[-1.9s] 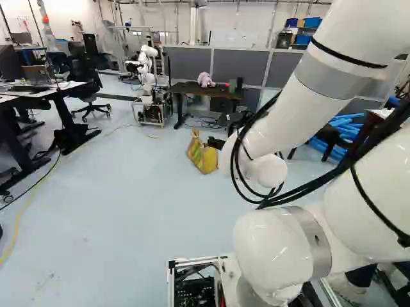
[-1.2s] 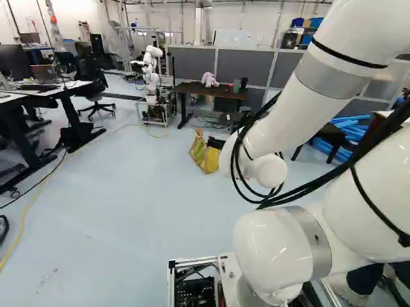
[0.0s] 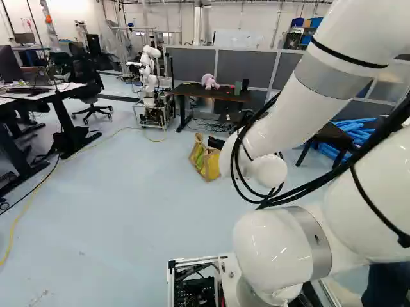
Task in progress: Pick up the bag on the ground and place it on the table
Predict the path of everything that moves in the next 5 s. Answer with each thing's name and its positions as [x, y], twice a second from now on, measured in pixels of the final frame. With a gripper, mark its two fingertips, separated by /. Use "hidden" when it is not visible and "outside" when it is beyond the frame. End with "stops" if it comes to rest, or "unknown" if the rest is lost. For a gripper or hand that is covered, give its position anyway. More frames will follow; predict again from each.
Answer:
yellow and green jute tote bag: [205, 160] [206, 165] [197, 171] [197, 178] [197, 187] [197, 196] [198, 206] [199, 215] [199, 219] stops
robot's right gripper: [212, 138]/[240, 137] [212, 138]/[240, 137] [212, 138]/[240, 137] [212, 138]/[240, 137] [212, 138]/[240, 137] [212, 138]/[240, 137] [212, 138]/[240, 137] [212, 138]/[240, 137] [212, 137]/[239, 136] [209, 134]/[236, 132] [205, 136]/[230, 134]

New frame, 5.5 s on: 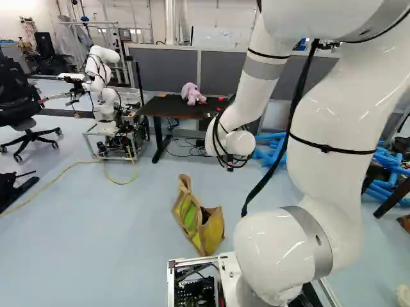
robot's right gripper: [200, 142]/[223, 139] [194, 148]/[216, 145] [189, 153]/[210, 149] [186, 158]/[206, 154] [183, 165]/[202, 160] [184, 173]/[202, 165] [185, 178]/[201, 168] [184, 184]/[200, 173] [184, 190]/[199, 179] [185, 197]/[200, 186] [186, 203]/[201, 192]

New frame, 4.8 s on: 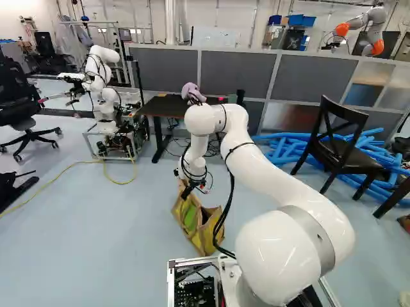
robot's right gripper: [186, 201]/[200, 189] [186, 206]/[201, 194] [186, 209]/[201, 197] [188, 208]/[200, 199] [193, 205]/[194, 204] [194, 204]/[194, 204] [194, 203]/[195, 202] [194, 200]/[195, 199] [195, 198]/[195, 198] stops

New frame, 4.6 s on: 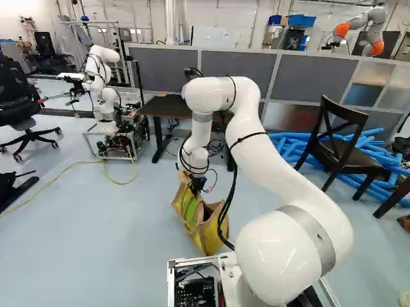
yellow and green jute tote bag: [201, 215] [202, 214] [203, 211] [204, 209] [205, 206] [208, 200] [210, 195] [212, 189] [212, 184] [213, 179] [214, 173]
robot's right gripper: [196, 198]/[196, 197] [197, 197]/[198, 196] [198, 194]/[199, 193] [198, 192]/[199, 191] [199, 189]/[200, 189] [203, 182]/[204, 182] [205, 176]/[206, 175] [206, 170]/[207, 170] [206, 165]/[207, 165] [207, 160]/[208, 160] [207, 154]/[208, 154]

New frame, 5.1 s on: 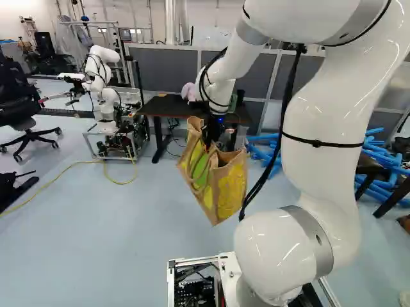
yellow and green jute tote bag: [214, 172] [216, 167] [218, 161] [222, 158] [226, 154] [230, 151] [232, 144] [234, 138] [235, 134] stops
robot's right gripper: [207, 153]/[208, 152] [208, 146]/[209, 146] [210, 141]/[211, 141] [212, 137]/[213, 137] [215, 132]/[216, 132] [218, 127]/[219, 127] [220, 120]/[221, 120] [222, 113]/[223, 112] [223, 106]/[224, 106] stops

